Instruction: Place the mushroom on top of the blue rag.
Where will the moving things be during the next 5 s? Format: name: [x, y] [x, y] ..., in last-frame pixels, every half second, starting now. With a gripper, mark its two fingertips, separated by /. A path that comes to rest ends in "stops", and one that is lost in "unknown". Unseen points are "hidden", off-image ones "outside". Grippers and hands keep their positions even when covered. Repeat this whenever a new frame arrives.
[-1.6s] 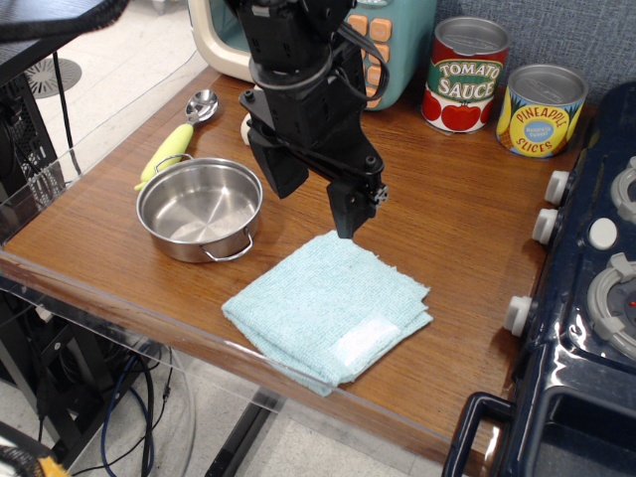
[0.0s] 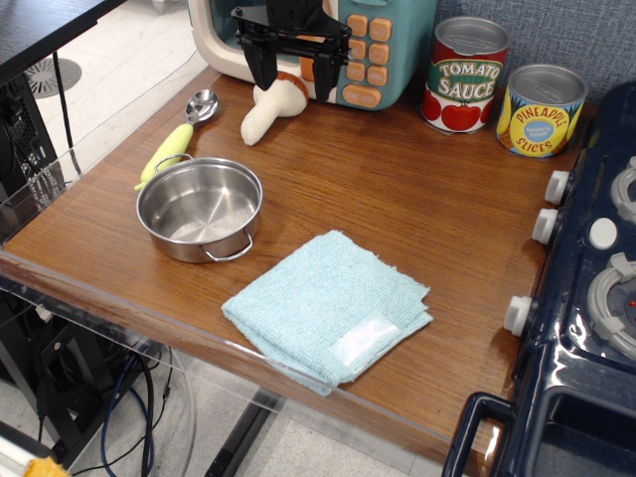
toy mushroom with white stem and brown cap: [276, 105] [268, 103] [260, 103] [263, 98] [273, 94] [296, 137] [318, 181] [320, 247] [314, 277] stops
black robot gripper: [264, 88]/[323, 99] [242, 108]/[297, 126] [233, 124]/[279, 138] [245, 127]/[269, 135] [250, 122]/[275, 132] [258, 163]/[283, 177] [266, 205]/[292, 223] [270, 268]/[292, 288] [263, 294]/[290, 324] [263, 279]/[307, 328] [269, 241]/[315, 290]

